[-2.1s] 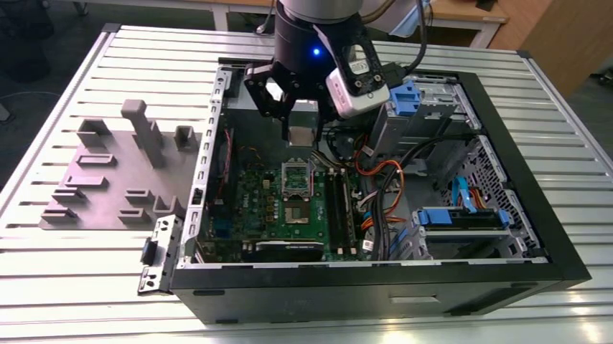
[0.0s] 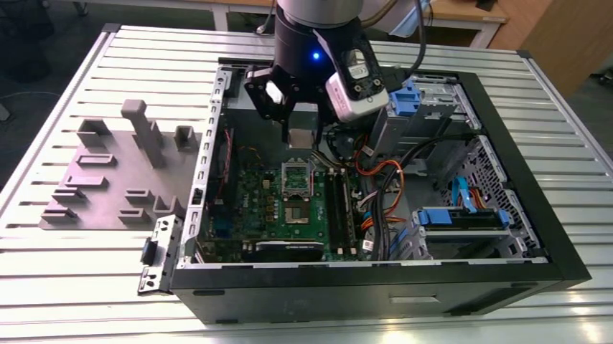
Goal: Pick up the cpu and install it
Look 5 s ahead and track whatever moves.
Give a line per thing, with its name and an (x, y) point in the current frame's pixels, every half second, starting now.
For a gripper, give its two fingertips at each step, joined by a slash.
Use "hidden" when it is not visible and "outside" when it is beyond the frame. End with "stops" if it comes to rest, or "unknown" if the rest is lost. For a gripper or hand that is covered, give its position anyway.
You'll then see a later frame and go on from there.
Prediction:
square silver CPU chip: (301, 139) (300, 142) (300, 146) (300, 146) (300, 146) (300, 150) (299, 154) (299, 158) (299, 162) (299, 166) (301, 170)
gripper: (318, 141)/(290, 140) (317, 146)/(290, 145) (317, 148)/(289, 147) (317, 148)/(289, 148) (317, 148)/(289, 148) (317, 150)/(289, 149) (316, 154)/(289, 153) (316, 159)/(289, 159) (316, 164)/(289, 163) (316, 168)/(290, 168) (317, 172)/(291, 172)

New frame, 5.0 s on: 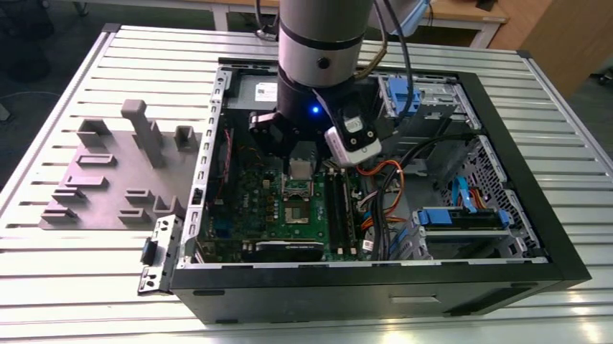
square silver CPU chip: (301, 170) (300, 174) (300, 177) (300, 179) (301, 183) (302, 187) (302, 191) (302, 194) (302, 196) stops
gripper: (317, 172)/(291, 172) (317, 177)/(291, 177) (317, 178)/(291, 178) (317, 180)/(291, 180) (317, 185)/(292, 185) (319, 189)/(294, 189) (319, 193)/(294, 193) (318, 197)/(294, 196) (318, 200)/(294, 199) stops

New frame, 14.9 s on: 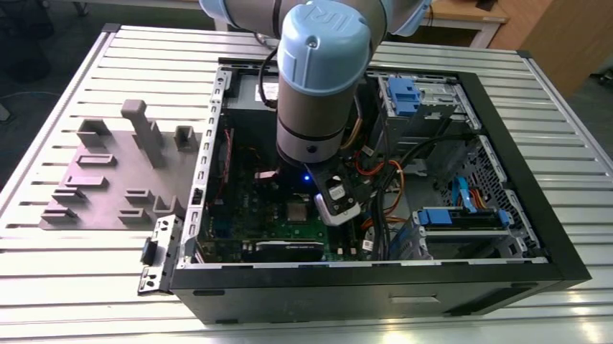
gripper: (315, 214)/(288, 213) (315, 214)/(288, 213) (315, 213)/(288, 212) (315, 210)/(288, 210) (310, 209)/(293, 209) (304, 209)/(299, 209) stops

